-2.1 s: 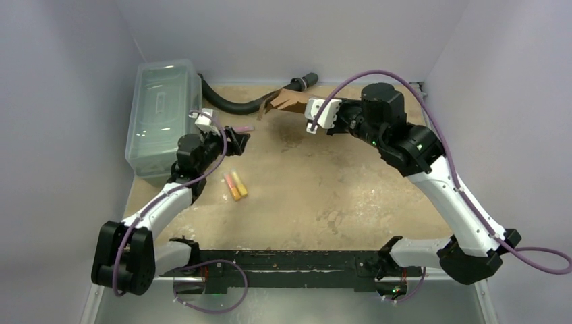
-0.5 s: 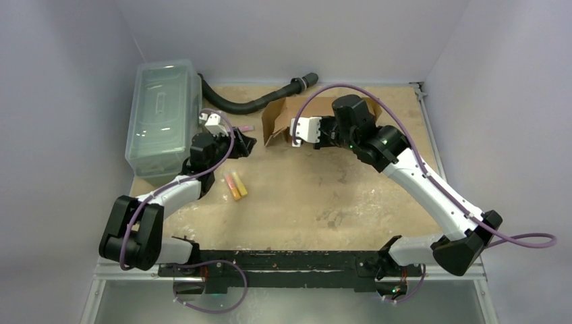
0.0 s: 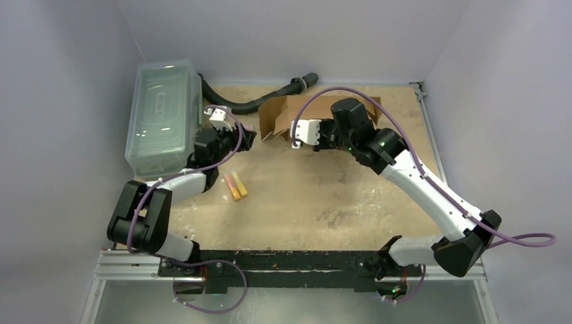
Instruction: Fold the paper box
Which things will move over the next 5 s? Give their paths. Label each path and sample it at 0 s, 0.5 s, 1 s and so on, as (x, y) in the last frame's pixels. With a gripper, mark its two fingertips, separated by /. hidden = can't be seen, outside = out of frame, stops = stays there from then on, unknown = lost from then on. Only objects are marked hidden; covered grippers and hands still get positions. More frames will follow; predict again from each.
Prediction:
robot's left gripper: (242, 130)/(255, 132) (246, 116)/(258, 119) (236, 119)/(252, 122) (237, 116)/(252, 118) (254, 116)/(267, 122) (260, 116)/(273, 124) (258, 115)/(273, 126) (255, 115)/(271, 127) (250, 114)/(266, 126) (247, 121)/(262, 132) (249, 122)/(263, 133)

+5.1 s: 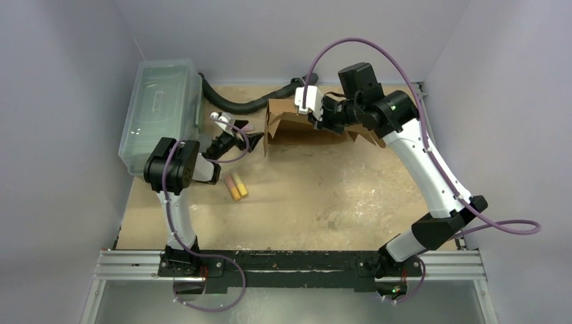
brown cardboard box: (314, 122) (312, 123) (310, 125) (310, 125) (310, 121) (311, 117) (311, 115) (310, 114) (316, 126) (319, 155) (317, 174)
robot's left gripper: (249, 121)/(263, 132) (244, 118)/(258, 129) (242, 115)/(254, 128) (241, 111)/(253, 126) (253, 108)/(268, 124) (253, 106)/(266, 115) (264, 106)/(266, 108) (264, 108)/(266, 108) (265, 112)/(266, 112) (270, 152)/(271, 152) (271, 165)/(272, 166)
robot's right gripper: (313, 125)/(313, 124) (313, 126)/(314, 126) (314, 127)/(314, 126) (315, 124)/(315, 123) (308, 124)/(308, 124) (302, 121)/(302, 121) (302, 122)/(302, 121) (302, 121)/(302, 121) (320, 108)/(320, 108) (318, 138)/(318, 138) (312, 151)/(312, 151)

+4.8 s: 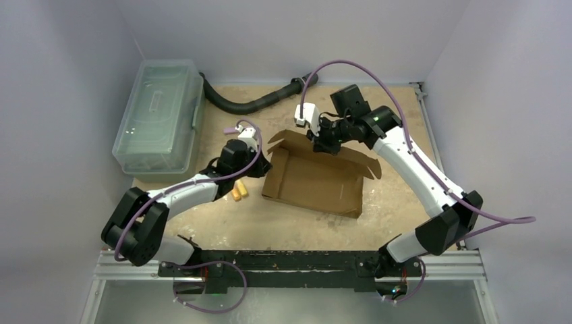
robot's left gripper: (270, 165)/(271, 165) (267, 167)/(274, 167) (267, 172)/(276, 172) (272, 174)/(273, 174) (270, 174)/(271, 174) (267, 173)/(273, 174) (265, 173)/(273, 173) (267, 166)/(278, 166) (271, 153)/(282, 153) (277, 158)/(279, 158) (276, 161)/(277, 161)
robot's right gripper: (313, 149)/(313, 149) (311, 153)/(311, 153) (313, 152)/(313, 151) (312, 135)/(315, 128) (321, 124)/(322, 124) (320, 129)/(320, 129) (316, 141)/(316, 141) (316, 142)/(316, 142) (316, 145)/(316, 145) (317, 146)/(317, 146) (317, 144)/(320, 139)

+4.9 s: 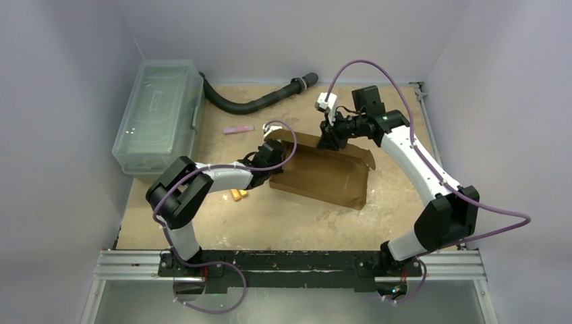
brown cardboard box: (321, 168) (322, 158) (323, 158) (322, 162) (324, 165) (324, 167) (322, 167) (320, 161) (319, 154) (319, 148) (320, 147)
robot's left gripper: (276, 161)/(277, 161) (278, 162)/(279, 162) (274, 162)/(279, 162) (277, 151)/(288, 152) (284, 149)/(285, 149) (275, 161)/(285, 162) (266, 160)/(279, 160) (259, 160)/(278, 161) (271, 166)/(273, 166) stops
robot's right gripper: (317, 146)/(319, 142) (320, 127)/(320, 127) (321, 128)/(321, 128) (319, 136)/(319, 135) (319, 140)/(319, 140) (318, 142)/(318, 141) (318, 146)/(318, 146) (312, 131)/(312, 131) (311, 129)/(311, 128) (323, 104)/(323, 104) (321, 103)/(326, 98)

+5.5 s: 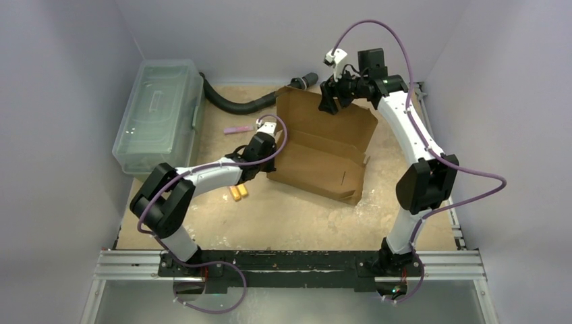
brown cardboard box: (321, 146) (321, 141) (318, 141) (314, 141) (313, 145) (313, 151) (312, 159) (311, 164) (314, 165) (315, 169) (322, 165)
robot's left gripper: (270, 162)/(272, 162) (270, 162)/(272, 163) (269, 162)/(270, 163) (266, 157)/(269, 157) (262, 156)/(274, 158) (249, 149)/(271, 151) (234, 174)/(257, 172) (245, 141)/(269, 148) (257, 117)/(277, 134) (280, 91)/(290, 118) (298, 126)/(299, 127)
robot's right gripper: (320, 107)/(332, 95) (331, 103)/(344, 90) (337, 99)/(337, 99) (330, 115)/(330, 114) (328, 119)/(329, 119) (332, 121)/(332, 120) (332, 127)/(332, 126) (329, 128)/(329, 128) (330, 129)/(330, 129) (329, 132)/(329, 131) (329, 133)/(330, 125)

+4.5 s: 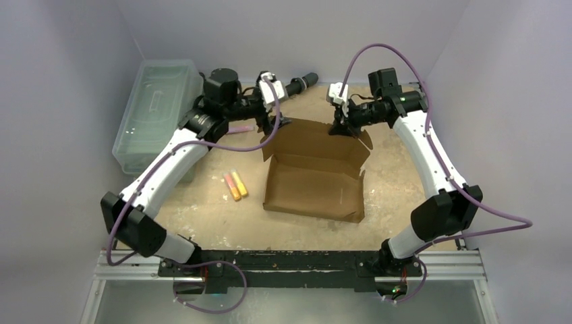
brown cardboard box: (316, 169) (322, 165) (324, 154) (324, 147) (326, 150) (328, 151) (329, 151) (330, 154) (331, 151) (329, 155) (328, 154)
robot's left gripper: (283, 95)/(292, 120) (298, 125)/(298, 127) (290, 123)/(291, 124) (291, 126)/(291, 127) (291, 128)/(292, 129) (291, 129)/(292, 130) (291, 128)/(292, 129) (291, 131)/(292, 132) (294, 125)/(294, 126) (295, 122)/(296, 123) (298, 120)/(299, 121)
robot's right gripper: (329, 132)/(329, 132) (328, 134)/(331, 121) (364, 127)/(386, 111) (356, 147)/(366, 127) (354, 138)/(363, 119) (354, 136)/(359, 117) (353, 138)/(354, 133) (351, 139)/(351, 138) (343, 149)/(345, 141) (367, 146)/(373, 136) (372, 159)/(381, 154)

